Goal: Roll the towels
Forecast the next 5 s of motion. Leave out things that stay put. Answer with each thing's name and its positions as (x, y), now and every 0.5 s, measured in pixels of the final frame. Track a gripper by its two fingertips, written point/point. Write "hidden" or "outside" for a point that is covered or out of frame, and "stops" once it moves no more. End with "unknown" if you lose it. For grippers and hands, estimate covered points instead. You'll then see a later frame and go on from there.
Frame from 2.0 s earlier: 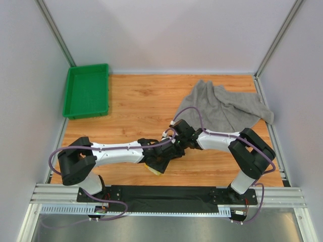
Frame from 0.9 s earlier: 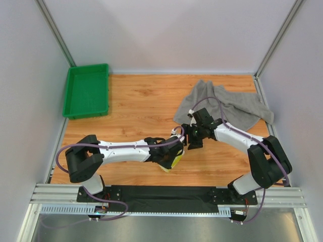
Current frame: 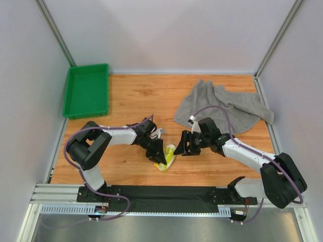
rolled yellow and white towel: (166, 158) (165, 156) (162, 157) (158, 157) (159, 158) (159, 159) (158, 157) (151, 133) (123, 89) (100, 73) (94, 73)
robot's left gripper: (164, 165)/(166, 164) (163, 162)/(164, 162) (160, 164)/(163, 162) (153, 156)/(159, 157) (150, 159)/(158, 161) (155, 162)/(158, 163) (157, 161)/(159, 162) (148, 142)/(149, 141) (122, 90)/(123, 89) (98, 77)/(98, 76) (97, 78)/(97, 78)
robot's right gripper: (174, 153)/(181, 154) (168, 154)/(175, 155) (163, 156)/(165, 156) (159, 156)/(162, 156) (160, 157)/(163, 157) (161, 158)/(163, 158) (163, 157)/(175, 156) (178, 143)/(193, 143) (182, 153)/(197, 153) (180, 158)/(195, 158) (177, 164)/(191, 164)

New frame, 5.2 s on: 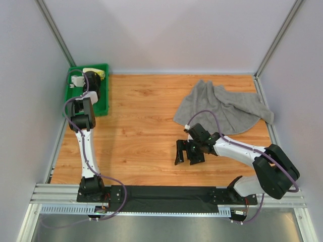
large gray towel: (221, 108) (221, 108) (221, 108) (221, 108) (221, 108) (221, 108) (221, 107) (197, 117) (163, 136) (163, 135) (167, 134)
robot's left gripper: (96, 76)/(96, 75) (97, 77)/(97, 73) (99, 83)/(97, 72) (103, 93)/(105, 79) (104, 112)/(120, 106) (89, 135)/(107, 132) (88, 139)/(105, 137) (89, 138)/(106, 137) (104, 136)/(118, 134) (116, 160)/(129, 156) (117, 166)/(130, 162)
robot's right gripper: (176, 164)/(190, 164) (172, 162)/(186, 162) (180, 161)/(194, 160) (186, 147)/(203, 146) (184, 124)/(202, 124) (177, 122)/(193, 122) (182, 124)/(191, 124) (149, 146)/(153, 145) (175, 116)/(191, 116) (208, 122)/(224, 126) (216, 123)/(230, 127)

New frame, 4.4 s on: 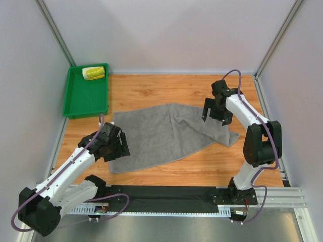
large gray towel: (163, 136) (166, 134) (170, 133) (177, 129) (179, 129) stops
robot's left gripper: (116, 158)/(129, 154) (117, 166)/(130, 161) (121, 164)/(124, 163) (122, 162)/(126, 161) (116, 141)/(130, 138) (107, 141)/(123, 140) (105, 141)/(121, 140) (106, 142)/(122, 141) (111, 161)/(125, 156) (112, 172)/(124, 167) (117, 166)/(121, 165)
robot's right gripper: (206, 121)/(222, 125) (215, 123)/(230, 128) (224, 115)/(225, 115) (230, 100)/(243, 106) (251, 110)/(263, 121) (242, 136)/(252, 146) (245, 136)/(251, 142) (248, 137)/(248, 137) (249, 132)/(249, 132) stops

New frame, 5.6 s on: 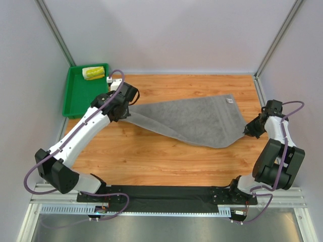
large gray towel: (191, 119) (188, 125) (184, 130) (178, 137) (176, 139) (176, 133) (174, 127) (173, 123) (173, 121) stops
robot's left gripper: (120, 115)/(120, 115) (120, 159)/(120, 159) (123, 151)/(123, 151) (115, 146)/(115, 146) (110, 147)/(110, 147) (110, 128)/(110, 128) (109, 115)/(109, 115) (108, 113)/(108, 113) (108, 111)/(110, 110) (93, 110)/(104, 106) (101, 139)/(112, 135)
robot's right gripper: (245, 133)/(245, 133) (245, 132)/(245, 132) (242, 132)/(242, 132) (241, 136)/(241, 136) (238, 140)/(238, 140) (237, 127)/(237, 127) (237, 113)/(237, 113) (235, 109)/(235, 109) (230, 102)/(234, 109) (239, 103)/(248, 115) (234, 121)/(243, 131)

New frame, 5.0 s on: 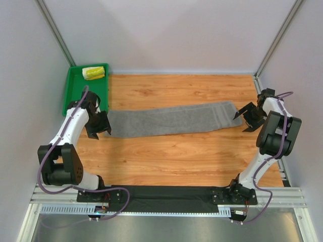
large gray towel: (173, 120) (173, 120) (173, 120) (174, 111) (176, 102) (176, 96) (174, 133) (176, 134) stops
robot's left gripper: (99, 138)/(110, 134) (103, 140)/(114, 134) (105, 141)/(113, 135) (108, 129)/(108, 129) (101, 106)/(101, 106) (107, 96)/(107, 96) (109, 153)/(116, 149) (110, 139)/(117, 135) (109, 144)/(116, 141) (102, 134)/(112, 130) (105, 140)/(114, 137)
robot's right gripper: (235, 120)/(244, 131) (235, 121)/(241, 129) (236, 122)/(239, 126) (236, 124)/(236, 124) (248, 105)/(248, 105) (249, 95)/(249, 95) (240, 136)/(240, 136) (246, 135)/(246, 135) (248, 137)/(248, 137) (244, 130)/(253, 143) (243, 139)/(249, 151)

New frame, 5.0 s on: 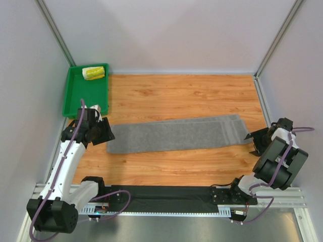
large gray towel: (178, 135) (182, 135) (192, 136) (188, 136) (175, 135) (168, 137) (162, 137) stops
robot's left gripper: (106, 140)/(114, 137) (106, 140)/(115, 137) (108, 140)/(116, 137) (108, 140)/(117, 137) (108, 139)/(116, 137) (107, 139)/(115, 137) (107, 139)/(115, 137) (106, 139)/(115, 137) (110, 141)/(118, 139) (125, 146)/(133, 145) (125, 144)/(132, 144)
robot's right gripper: (246, 140)/(250, 151) (248, 138)/(250, 144) (263, 136)/(263, 136) (254, 115)/(255, 115) (198, 103)/(198, 103) (163, 112)/(163, 112) (141, 115)/(142, 115) (127, 148)/(128, 147) (130, 145)/(139, 140) (188, 152)/(193, 152) (199, 157)/(204, 158)

